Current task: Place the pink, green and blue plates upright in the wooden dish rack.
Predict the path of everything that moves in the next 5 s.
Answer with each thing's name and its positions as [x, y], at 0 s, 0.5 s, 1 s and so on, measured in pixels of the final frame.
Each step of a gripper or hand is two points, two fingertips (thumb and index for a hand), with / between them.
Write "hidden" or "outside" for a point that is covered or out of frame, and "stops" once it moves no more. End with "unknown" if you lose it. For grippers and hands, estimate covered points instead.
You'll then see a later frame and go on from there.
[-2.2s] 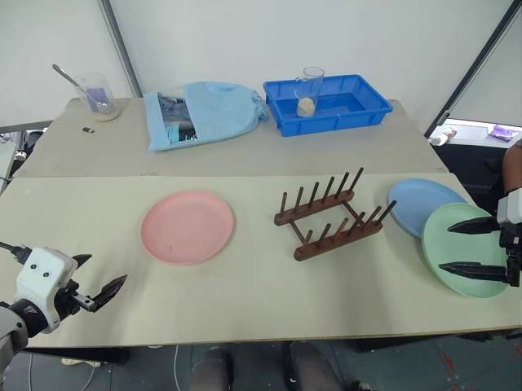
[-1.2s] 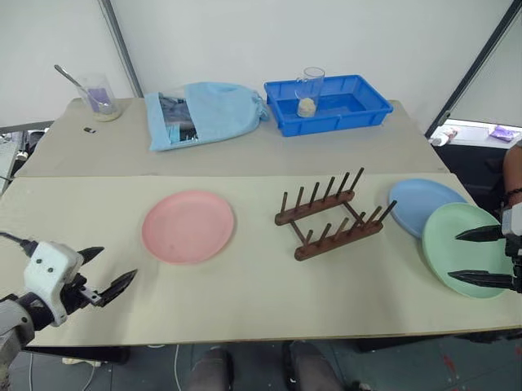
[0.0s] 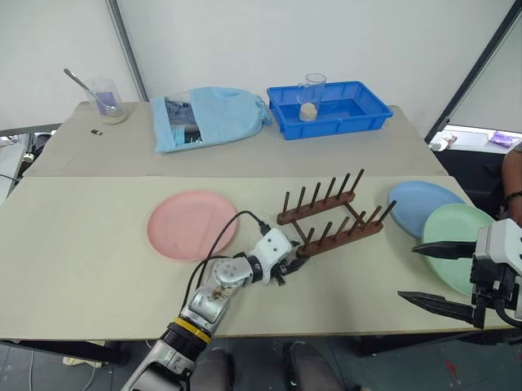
wooden dish rack: [333, 219] [342, 228] [346, 229] [347, 229] [346, 226] [343, 218] [343, 209] stops
pink plate: [190, 226] [190, 226] [190, 226] [190, 226] [190, 226] [190, 226] [190, 226] [190, 226] [191, 226] [198, 219] [210, 188]
left gripper: [299, 243]/[310, 257] [303, 250]/[307, 263] [304, 246]/[308, 261] [303, 260]/[306, 274] [304, 261]/[305, 273] [307, 237]/[309, 247] [295, 225]/[300, 237] [230, 218]/[242, 237] [163, 228]/[162, 246] [167, 223]/[167, 235] [170, 191]/[172, 201]
right gripper: [411, 249]/[397, 292] [413, 260]/[398, 304] [410, 269]/[394, 311] [401, 268]/[388, 299] [390, 260]/[381, 278] [380, 243]/[373, 252] [374, 232]/[368, 243] [357, 239]/[352, 261] [318, 214]/[316, 256] [300, 202]/[300, 248] [269, 182]/[270, 226]

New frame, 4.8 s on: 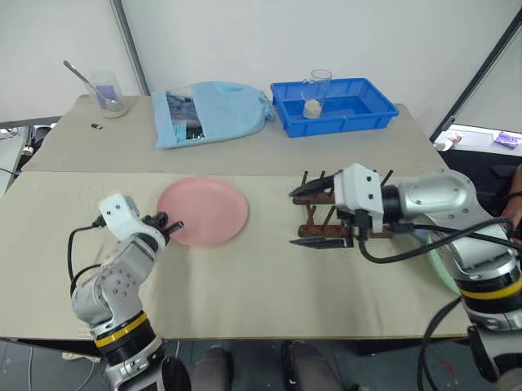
pink plate: [202, 212] [223, 152] [222, 156] [221, 140] [293, 86] [401, 103] [427, 155] [420, 162] [410, 168] [400, 178] [397, 180]
left gripper: [164, 214]/[166, 224] [180, 156]/[181, 165] [179, 156]/[179, 165] [113, 152]/[139, 154] [177, 163]/[199, 187] [264, 181]/[272, 226] [292, 195]/[293, 246] [295, 194]/[296, 245] [295, 193]/[296, 244] [294, 198]/[295, 250] [293, 214]/[291, 265]
right gripper: [289, 195]/[289, 241] [241, 164]/[241, 204] [242, 184]/[239, 189] [240, 168]/[236, 173] [304, 120]/[299, 126] [406, 127]/[402, 130] [437, 161]/[434, 164] [432, 161]/[429, 164] [424, 163]/[420, 166] [427, 157]/[422, 161] [456, 186]/[437, 197]
bystander's hand: outside [509, 166]/[512, 179] [494, 200]/[496, 211] [502, 192]/[504, 203] outside outside outside outside outside outside outside

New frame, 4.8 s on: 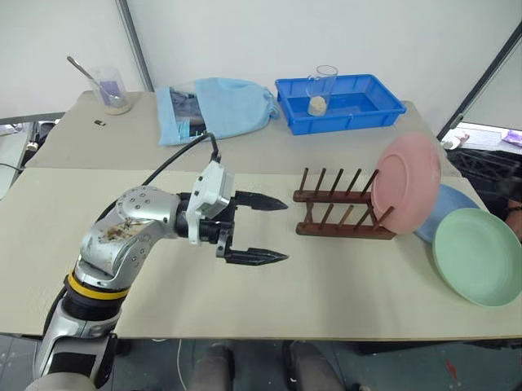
green plate: [471, 251] [471, 251] [472, 248] [486, 236] [472, 104] [407, 73] [372, 132] [369, 156] [365, 164] [363, 173] [362, 178]
left gripper: [288, 207]/[289, 257] [300, 225]/[294, 278] [305, 226]/[300, 279] [307, 222]/[302, 275] [282, 204]/[285, 252] [265, 196]/[271, 240] [267, 198]/[272, 245] [271, 198]/[276, 246] [273, 197]/[278, 245] [275, 196]/[280, 244] [279, 202]/[282, 251]
right gripper: [454, 150]/[446, 155] [461, 241]/[424, 261] [432, 248]/[416, 258] [448, 240]/[438, 247] [458, 110]/[441, 117] [417, 63]/[405, 68] [386, 107]/[382, 110] [382, 126]/[378, 128] [375, 129]/[371, 132] [383, 116]/[371, 119] [439, 137]/[413, 157]

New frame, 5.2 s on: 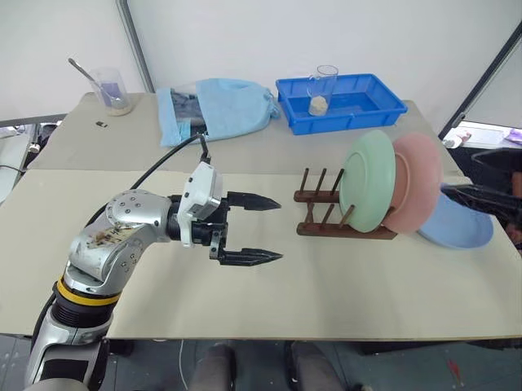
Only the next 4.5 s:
blue plate: [442, 211] [443, 210] [445, 208] [455, 174] [460, 47] [336, 78] [329, 137] [321, 163] [319, 178] [321, 179]
left gripper: [281, 206]/[283, 256] [288, 212]/[289, 263] [291, 214]/[293, 265] [286, 211]/[290, 261] [250, 194]/[263, 235] [232, 192]/[246, 230] [246, 196]/[256, 236] [248, 196]/[258, 237] [237, 199]/[248, 238] [217, 203]/[230, 240]
right gripper: [471, 157]/[440, 188] [464, 193]/[439, 220] [441, 206]/[425, 225] [436, 188]/[425, 200] [444, 82]/[434, 88] [344, 75]/[340, 79] [337, 124]/[333, 126] [327, 139]/[323, 142] [351, 134]/[337, 146] [390, 131]/[363, 157]

